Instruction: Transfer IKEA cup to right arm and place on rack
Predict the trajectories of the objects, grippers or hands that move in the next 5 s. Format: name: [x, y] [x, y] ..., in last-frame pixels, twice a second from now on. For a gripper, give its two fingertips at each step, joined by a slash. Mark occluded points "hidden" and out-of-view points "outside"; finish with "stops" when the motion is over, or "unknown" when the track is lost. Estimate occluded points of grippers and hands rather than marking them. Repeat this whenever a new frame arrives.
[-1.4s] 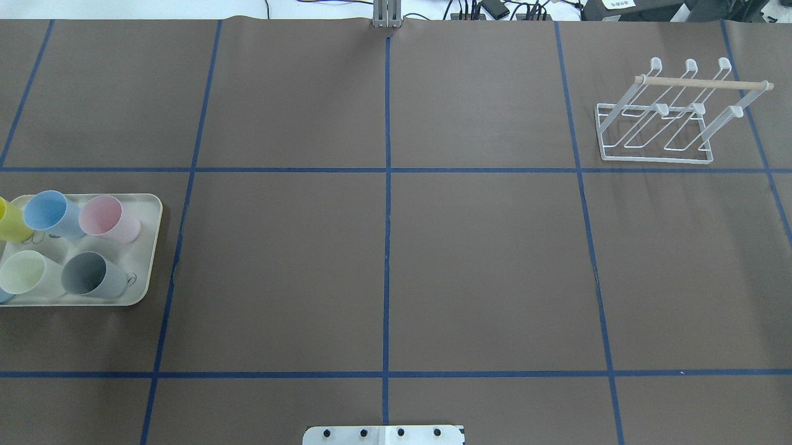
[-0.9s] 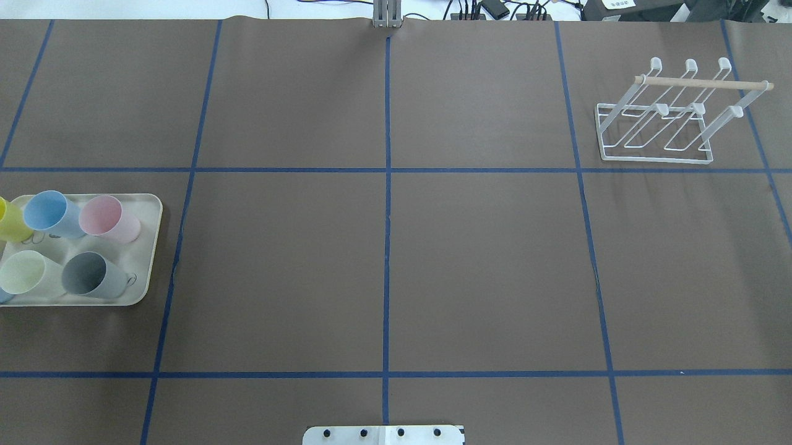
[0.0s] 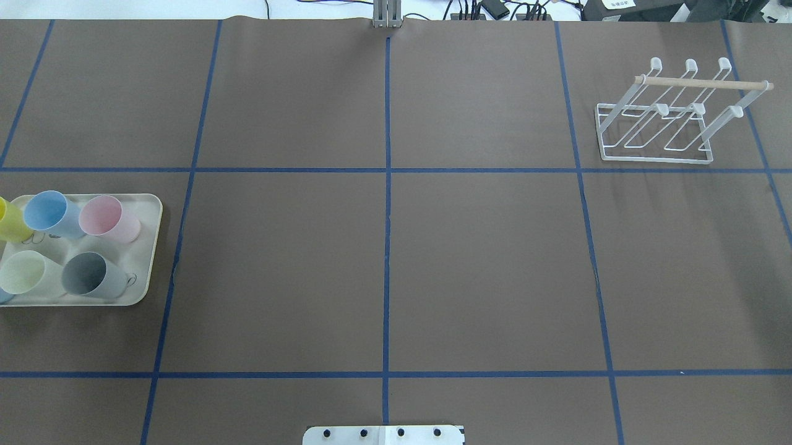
yellow cup: [10, 220] [10, 220] [10, 220] [10, 220] [10, 220] [10, 220] hidden hidden hidden hidden [163, 87]
robot's left gripper: outside outside outside outside outside outside outside outside outside outside [135, 99]/[136, 97]
robot's right gripper: outside [772, 164]/outside [692, 181]/[728, 167] [662, 187]/[699, 173] [661, 187]/[698, 173] [661, 187]/[699, 173] [660, 188]/[698, 173] [647, 183]/[681, 165] [585, 165]/[612, 140] [472, 163]/[500, 131] [398, 175]/[426, 143]

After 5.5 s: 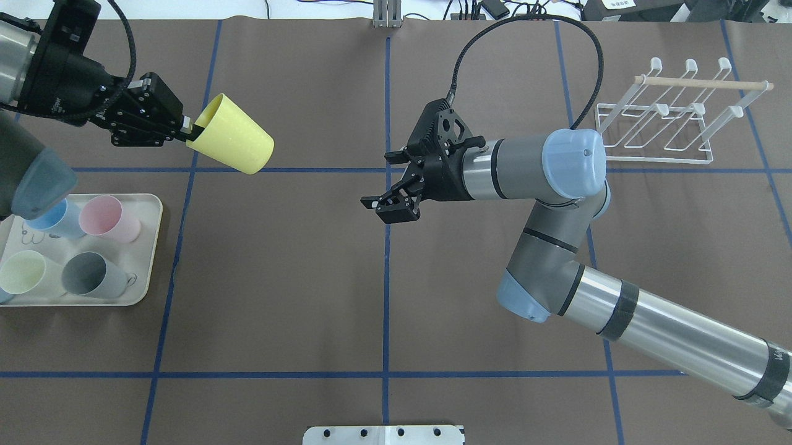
yellow cup: [231, 135] [271, 149] [294, 162] [313, 177] [325, 194] [327, 195] [328, 195] [329, 195] [329, 195] [353, 157] [400, 97]
robot's left gripper: [208, 138]/[209, 137] [250, 153]/[251, 152] [269, 160]/[269, 159] [293, 182]/[293, 181] [305, 198]/[306, 198] [306, 199]/[307, 198] [306, 199]/[307, 198] [306, 199]/[307, 198] [295, 198]/[309, 186] [238, 161]/[264, 137] [167, 126]/[197, 114]
robot's right gripper: [365, 201]/[386, 161] [348, 207]/[368, 165] [335, 225]/[354, 179] [330, 231]/[350, 183] [329, 231]/[349, 183] [328, 231]/[348, 183] [325, 230]/[341, 191] [327, 230]/[341, 195] [328, 229]/[342, 195] [345, 204]/[360, 172] [395, 131]/[414, 102]

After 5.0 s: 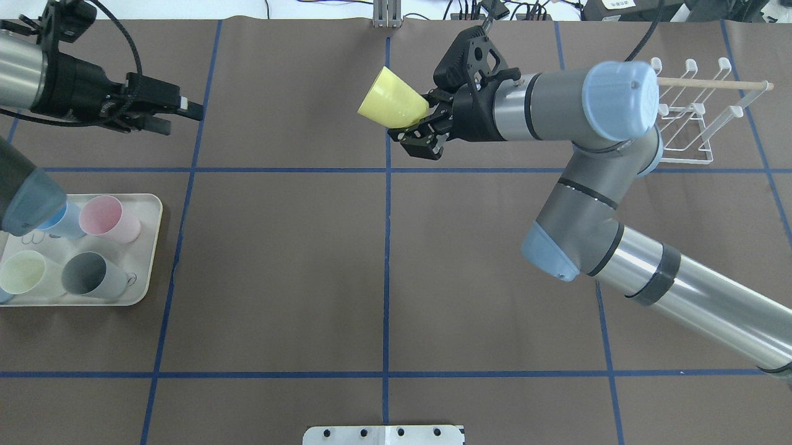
yellow cup: [394, 100] [479, 51] [574, 6] [644, 1] [691, 3] [689, 25] [684, 43] [682, 47] [683, 42] [692, 45] [697, 53]
robot's left gripper: [175, 129]/[204, 115] [61, 91]/[97, 96] outside/[28, 89] outside/[23, 100] outside/[26, 103] stops
robot's right gripper: [391, 136]/[410, 107] [473, 83]/[490, 47] [591, 25]/outside outside outside [730, 11]/outside [721, 32]/[695, 10] [717, 36]/[690, 15] [718, 30]/[690, 10] [728, 32]/[698, 13] [736, 42]/[706, 23]

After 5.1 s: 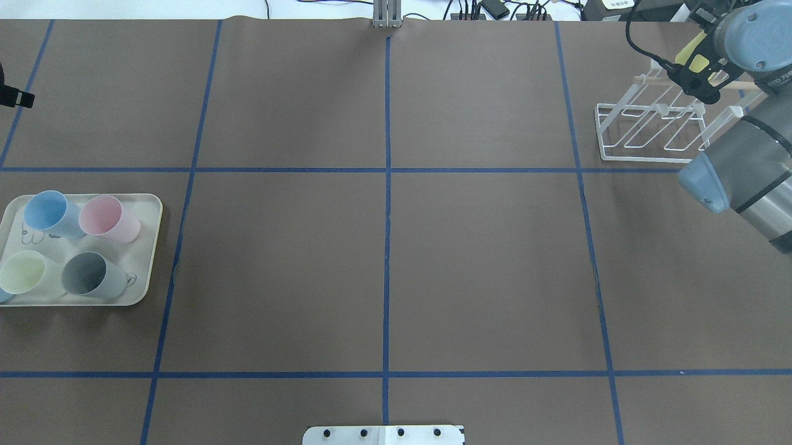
yellow cup: [698, 56] [688, 65] [682, 73] [680, 78] [679, 78] [679, 78] hidden [679, 78] stops
light blue cup: [56, 215] [56, 215] [56, 215] [56, 215] [56, 215] [56, 215] [56, 215] [56, 215] [52, 214] [50, 209] [44, 192]
robot's left gripper: outside/[30, 100] outside/[30, 101] outside/[30, 101] outside/[30, 101] outside/[30, 102] outside/[9, 131] outside/[13, 166] [3, 199]/[46, 205] [15, 205]/[39, 209] [24, 201]/[25, 201] [16, 187]/[16, 187]
robot's right gripper: [735, 45]/[705, 26] [723, 56]/[695, 37] [718, 64]/[686, 45] [717, 62]/[680, 40] [717, 43]/[677, 10] [659, 76]/[651, 20] [554, 144]/[575, 94] [510, 180]/[537, 137] [508, 183]/[534, 140] [507, 186]/[533, 143] [488, 194]/[512, 149]

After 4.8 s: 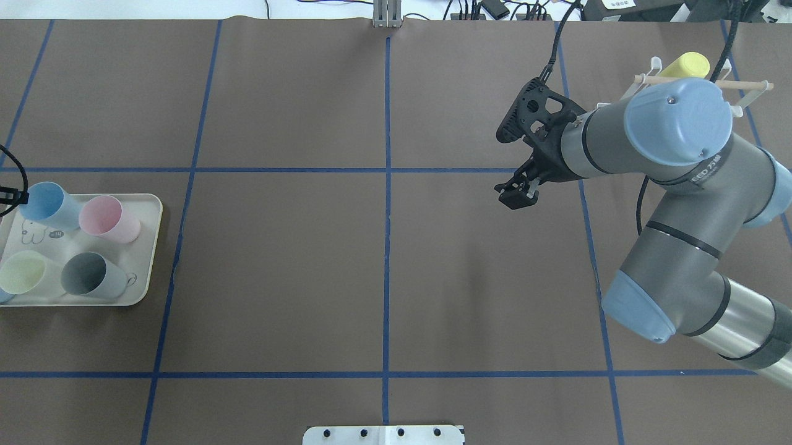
light blue cup: [52, 206] [29, 165] [55, 127] [112, 107] [198, 134] [276, 167] [331, 197] [334, 206] [337, 214] [339, 221] [340, 221]
robot's left gripper: [24, 196]/[25, 196] outside [13, 118]/[14, 118] [69, 100]/[70, 100] [162, 132]/[162, 131] [259, 168]/[260, 168] [296, 197]/[296, 197] [306, 214]/[307, 213] [309, 218]/[309, 218] stops
robot's right gripper: [499, 190]/[524, 146] [467, 201]/[490, 156] [435, 216]/[453, 170] [400, 243]/[415, 195] [354, 257]/[372, 207] [342, 264]/[364, 214] [339, 266]/[362, 216] stops

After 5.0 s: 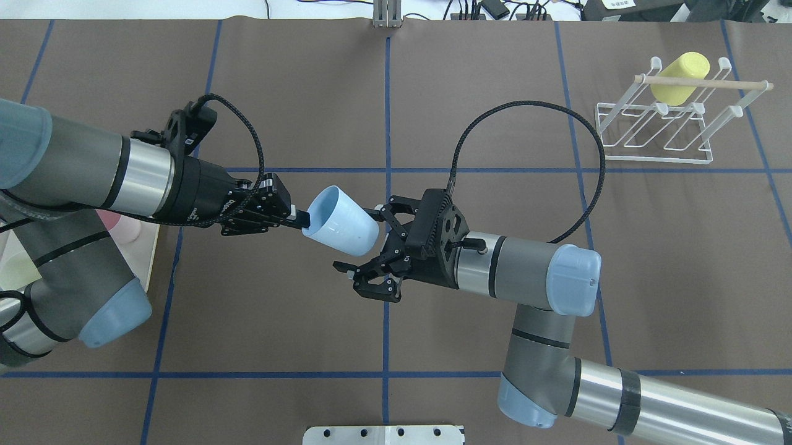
light blue cup: [340, 221] [340, 223] [339, 224] [339, 224] [343, 223] [367, 193] [407, 143] [477, 76] [569, 24] [632, 5] [661, 14]
robot's left gripper: [307, 220]/[308, 220] [307, 221]/[308, 221] [306, 222]/[307, 221] [307, 222]/[308, 221] [281, 221]/[313, 198] [242, 189]/[283, 173] [140, 143]/[192, 147] outside/[40, 116] outside/[6, 114] outside/[6, 122] outside/[3, 127]
robot's right gripper: [336, 264]/[358, 215] [336, 262]/[357, 216] [336, 256]/[352, 220] [336, 255]/[352, 220] [341, 254]/[356, 219] [367, 223]/[383, 190] [407, 175]/[420, 141] [489, 99]/[497, 57] [599, 27]/outside outside outside

